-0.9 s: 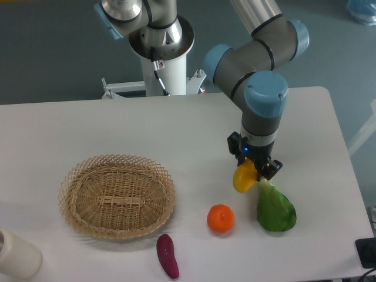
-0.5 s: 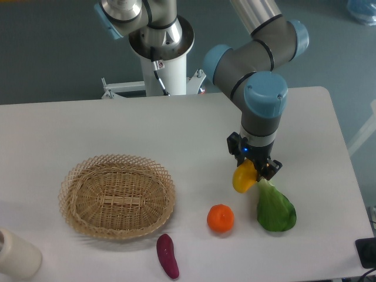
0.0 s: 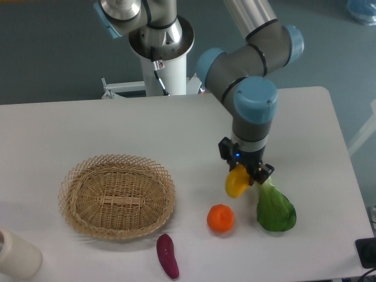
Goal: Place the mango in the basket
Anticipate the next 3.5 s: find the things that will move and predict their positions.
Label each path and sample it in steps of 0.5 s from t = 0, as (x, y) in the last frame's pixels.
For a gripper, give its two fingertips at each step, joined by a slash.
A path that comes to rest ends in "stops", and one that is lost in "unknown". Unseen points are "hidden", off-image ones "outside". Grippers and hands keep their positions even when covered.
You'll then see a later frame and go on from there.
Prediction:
yellow mango: (242, 177) (214, 191) (174, 197) (138, 196) (114, 198) (104, 200) stops
gripper: (250, 180)/(238, 172) (221, 194)/(209, 187) (179, 203)/(168, 194) (141, 202)/(131, 193) (115, 202)/(103, 189) (110, 203)/(91, 181) (137, 207)/(112, 190) (214, 188)/(186, 170)

